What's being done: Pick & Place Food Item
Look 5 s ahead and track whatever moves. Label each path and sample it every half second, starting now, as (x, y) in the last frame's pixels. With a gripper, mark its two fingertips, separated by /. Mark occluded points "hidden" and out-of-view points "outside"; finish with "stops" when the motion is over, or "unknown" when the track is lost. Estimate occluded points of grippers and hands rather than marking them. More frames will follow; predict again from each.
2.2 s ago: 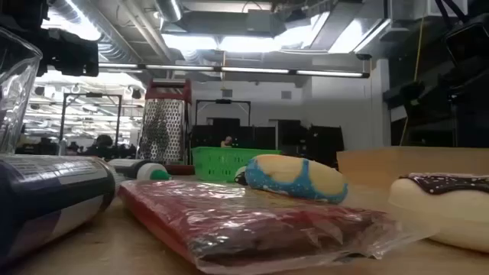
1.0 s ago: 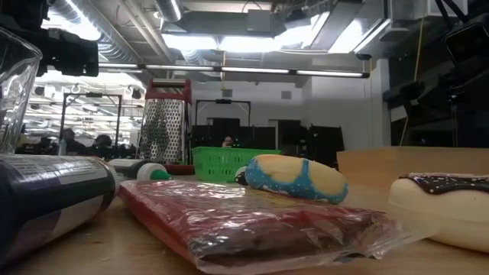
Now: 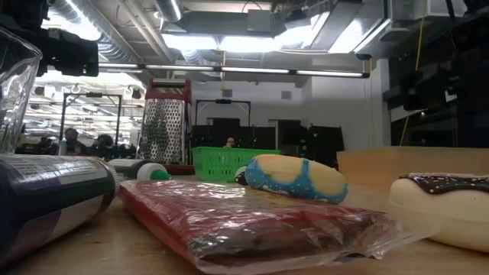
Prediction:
robot's left gripper: (91, 54)/(59, 49) (95, 31)/(65, 28) outside (117, 14)/outside (137, 58)/(129, 45) (179, 48)/(171, 38) (237, 45)/(219, 36) (281, 104)/(255, 104) (293, 106)/(272, 106) (299, 166)/(275, 173) (286, 188)/(268, 193)
robot's right gripper: (465, 77)/(418, 89) (441, 3)/(402, 22) (409, 9)/(384, 34) (381, 9)/(367, 33) (304, 1)/(303, 20) (290, 23)/(295, 35) outside/(305, 9) (305, 5)/(309, 18) (359, 18)/(358, 33) (366, 15)/(364, 30) (366, 15)/(364, 31)

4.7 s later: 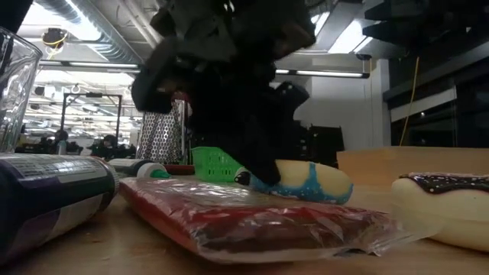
blue frosted donut: (301, 183) (300, 165) (287, 128) (261, 92) (242, 90) (236, 135) (236, 156) (235, 158) stops
red plastic packet: (258, 218) (248, 222) stops
robot's left gripper: (299, 179)/(276, 187) (293, 169)/(287, 170) (278, 129)/(276, 129) (266, 60)/(264, 59) (231, 99)/(230, 99) (235, 142)/(235, 142) (234, 152)/(234, 154) (235, 151)/(234, 153) (257, 107)/(254, 102) (287, 70)/(273, 68) (309, 121)/(299, 125)

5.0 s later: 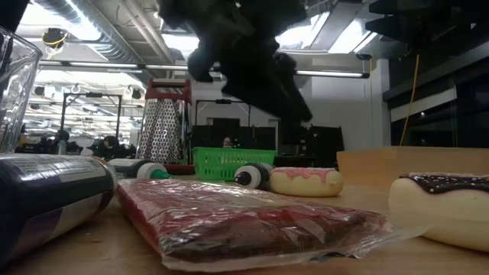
pink frosted donut: (306, 182) (305, 182) (300, 180) (309, 152) (274, 101) (247, 128) (240, 146) (238, 154) stops
squeeze bottle with black cap: (255, 176) (253, 176) (248, 176) stops
robot's left gripper: (309, 121)/(299, 125) (298, 174)/(285, 184) (293, 176)/(286, 182) (304, 149)/(303, 149) (269, 96)/(269, 96) (244, 123)/(244, 123) (235, 146)/(235, 146) (237, 157)/(236, 157) (247, 124)/(245, 126) (265, 94)/(257, 92) (293, 54)/(287, 47)
robot's right gripper: (371, 8)/(367, 25) (371, 8)/(367, 25) (371, 8)/(367, 25) (371, 7)/(367, 25) (372, 4)/(367, 22) (372, 4)/(367, 22) (372, 4)/(367, 22) (373, 3)/(367, 22) (373, 3)/(367, 21) outside/(369, 3) outside

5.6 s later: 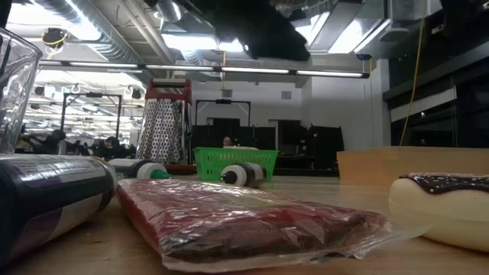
chocolate frosted donut: (446, 211) (446, 211) (446, 211) (446, 209) (445, 191) (453, 131) (385, 147) (349, 100) (292, 66) (256, 89) (244, 119)
robot's left gripper: (309, 59)/(305, 49) (404, 96)/(416, 81) (436, 127)/(468, 113) (424, 184)/(456, 187) (428, 190)/(435, 191) (471, 125)/(473, 124) (372, 135)/(372, 135) (337, 93)/(337, 93) (291, 52)/(291, 52) (247, 95)/(247, 95) (237, 111)/(237, 111)

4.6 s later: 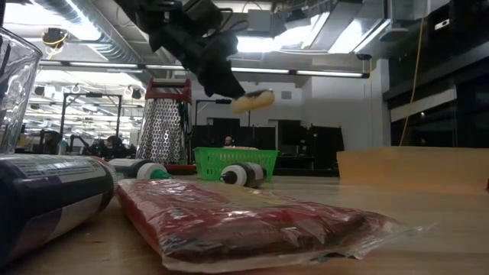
chocolate frosted donut: (253, 101) (241, 123) (245, 137) (242, 135) (239, 139) stops
robot's left gripper: (246, 98)/(246, 98) (237, 120)/(237, 120) (239, 135)/(239, 135) (234, 134)/(234, 134) (234, 134)/(235, 133) (242, 120)/(245, 115) (260, 14)/(257, 2) outside outside outside outside

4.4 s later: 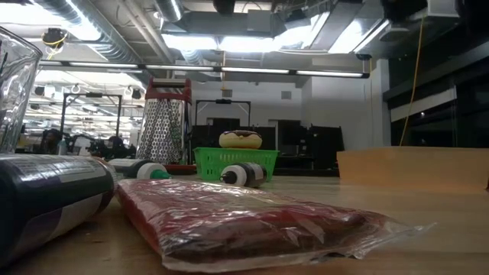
robot's left gripper: outside outside outside (153, 33)/(145, 18) (152, 62)/(147, 54) (152, 67)/(148, 60) (156, 70)/(153, 63) stops
robot's right gripper: outside outside outside (414, 14)/(388, 35) outside/(396, 21) (386, 30)/(372, 53) (376, 41)/(364, 68) (330, 39)/(322, 71) (320, 129)/(323, 164) (313, 175)/(323, 206) (297, 172)/(313, 202)

